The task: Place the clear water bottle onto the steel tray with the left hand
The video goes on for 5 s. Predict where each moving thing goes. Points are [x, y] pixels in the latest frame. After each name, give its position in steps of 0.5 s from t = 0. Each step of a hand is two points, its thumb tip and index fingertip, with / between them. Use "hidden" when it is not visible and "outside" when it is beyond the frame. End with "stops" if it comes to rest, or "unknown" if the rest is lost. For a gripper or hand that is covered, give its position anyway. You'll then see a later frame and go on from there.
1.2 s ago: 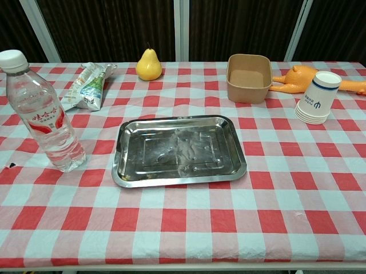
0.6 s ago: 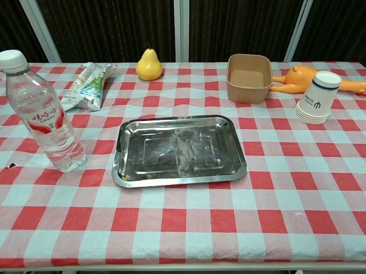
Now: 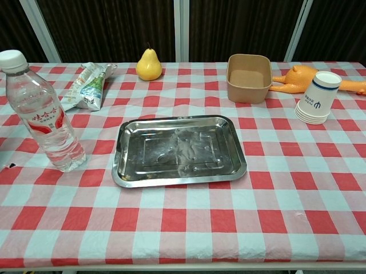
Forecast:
clear water bottle: [43, 114] [47, 114] [57, 113] [43, 115] [53, 66] [71, 0] [78, 5] [84, 13] [44, 0] [47, 0] [85, 24]
left robot hand: outside [31, 128]/[30, 76] [76, 126]/[78, 76] [65, 120]/[70, 92] [74, 63]/[70, 51] [89, 0]/[85, 0] [97, 2]/[92, 0] [104, 5]/[98, 0] [65, 0]/[61, 0] [69, 0]/[65, 0] [107, 16]/[101, 5]

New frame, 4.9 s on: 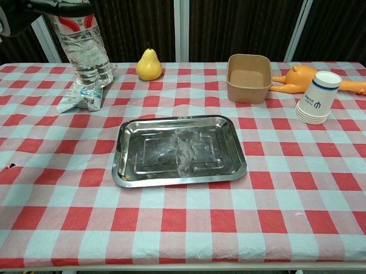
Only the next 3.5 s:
clear water bottle: [72, 16] [139, 54] [153, 86] [156, 105] [157, 108] stops
left robot hand: [94, 9]/[88, 0] [160, 45]/[155, 27] [179, 90]/[173, 65] [181, 109]/[175, 74] [183, 103]/[181, 39] [185, 28]/[174, 11] outside outside

